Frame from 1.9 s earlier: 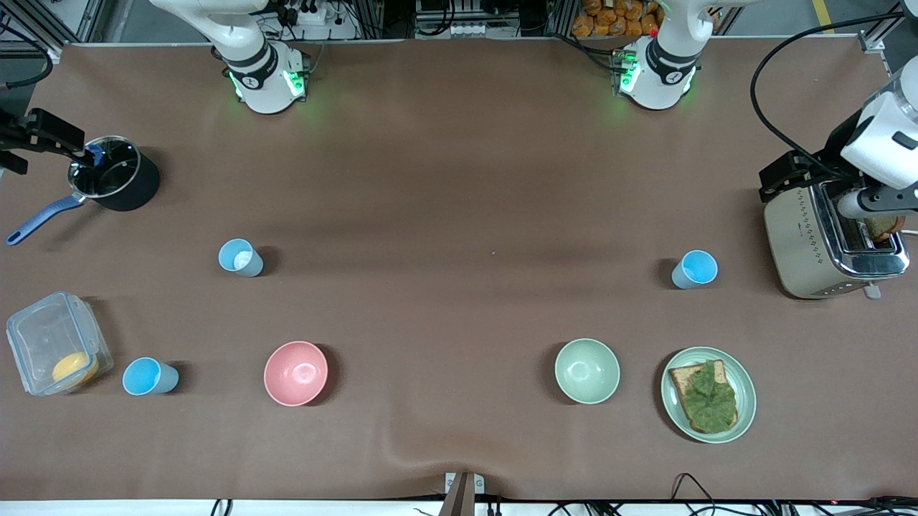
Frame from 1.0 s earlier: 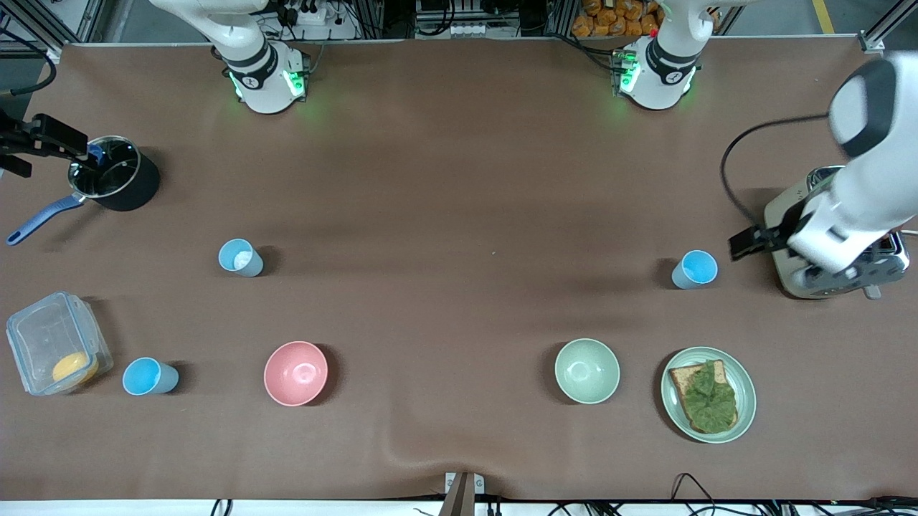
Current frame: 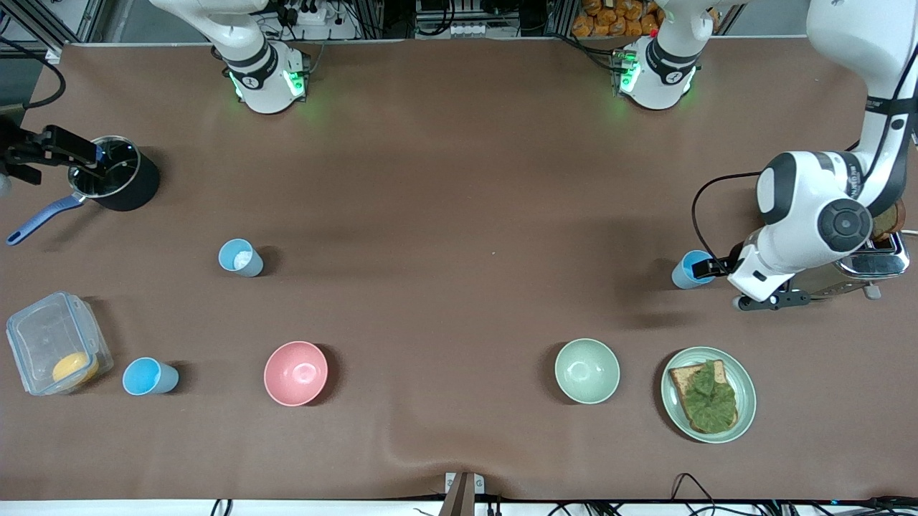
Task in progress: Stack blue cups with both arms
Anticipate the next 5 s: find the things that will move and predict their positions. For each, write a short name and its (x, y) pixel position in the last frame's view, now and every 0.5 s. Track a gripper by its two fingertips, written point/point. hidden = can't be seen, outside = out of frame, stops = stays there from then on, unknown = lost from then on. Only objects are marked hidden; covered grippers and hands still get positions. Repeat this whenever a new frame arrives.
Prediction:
robot's left gripper: (699, 276)/(740, 271) (692, 269)/(730, 264) (687, 269)/(723, 265) (692, 272)/(711, 270) (702, 273)/(703, 273) (703, 274)/(704, 274) (707, 279)/(708, 279) (707, 281)/(708, 281) (707, 279)/(708, 279) stops
robot's right gripper: (42, 178)/(102, 171) (57, 194)/(116, 186) (61, 204)/(120, 197) (62, 204)/(120, 196) (62, 203)/(120, 196) (64, 203)/(122, 196) (110, 231)/(161, 224) (170, 250)/(213, 244) (186, 252)/(226, 247) (196, 261)/(233, 257) (209, 261)/(230, 259)

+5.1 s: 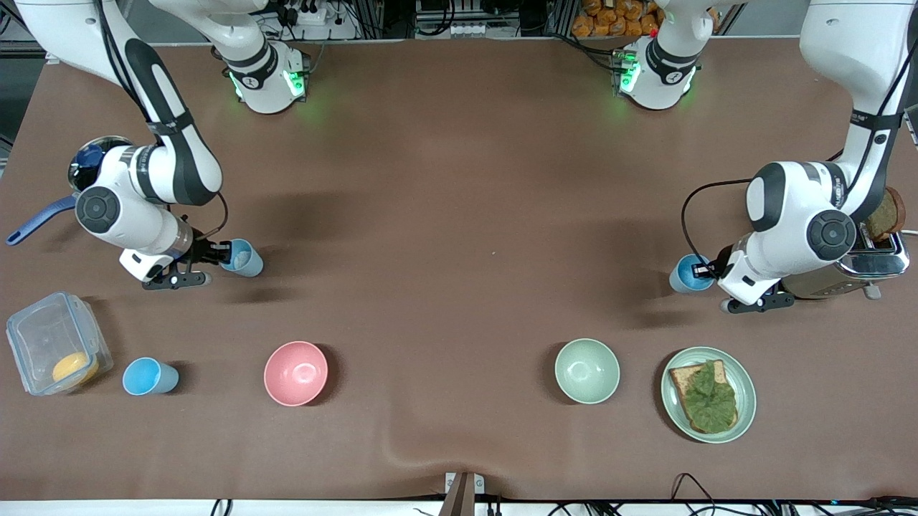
pale blue cup: (241, 258) (256, 260) (284, 258) (385, 229) (448, 222) (462, 232) stops
bright blue cup: (690, 274) (687, 272) (687, 272) (686, 274) (686, 275) (680, 274) (663, 263) (648, 224) (556, 210) (482, 210) (460, 218)
robot's left gripper: (701, 276)/(703, 276) (696, 273)/(697, 273) (697, 273)/(698, 273) (696, 273)/(697, 273) (696, 275)/(697, 275) (690, 276)/(692, 275) (674, 267)/(675, 267) (661, 228)/(662, 228) (581, 209)/(583, 209) (493, 212)/(494, 212) (472, 219)/(473, 219)
robot's right gripper: (214, 261)/(227, 260) (220, 267)/(221, 267) (258, 262)/(259, 262) (364, 228)/(365, 228) (431, 217)/(432, 217) (447, 227)/(448, 227) (440, 228)/(454, 231) (400, 229)/(439, 240) (300, 246)/(344, 258) (176, 230)/(227, 233) (72, 191)/(124, 187)

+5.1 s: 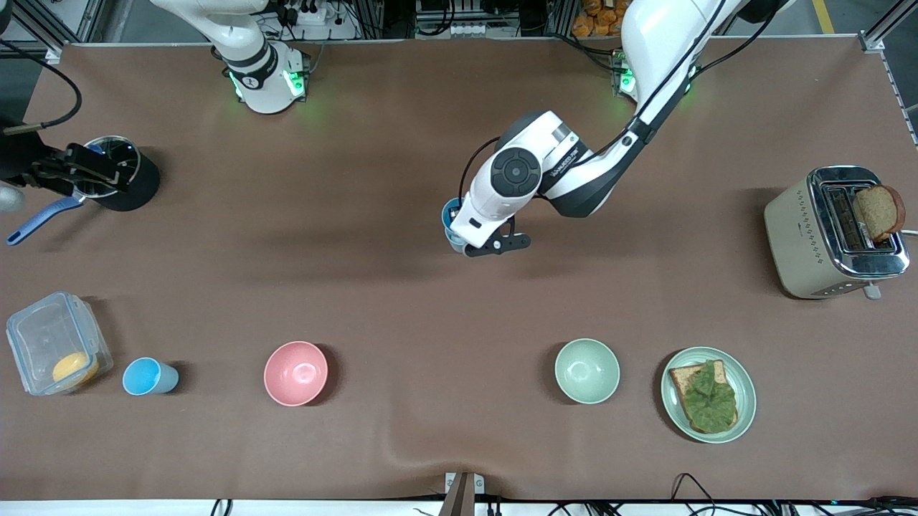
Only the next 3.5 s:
robot's left gripper: (472, 219)/(473, 219) (476, 223)/(477, 223) (470, 224)/(471, 224) (471, 226)/(473, 226) (457, 231)/(486, 227) (534, 241)/(581, 229) (680, 264)/(727, 246) (709, 267)/(760, 253)
robot's right gripper: (74, 191)/(125, 187) (80, 193)/(131, 189) (76, 194)/(127, 190) (55, 193)/(111, 190) (49, 192)/(107, 191) (54, 194)/(112, 192) stops

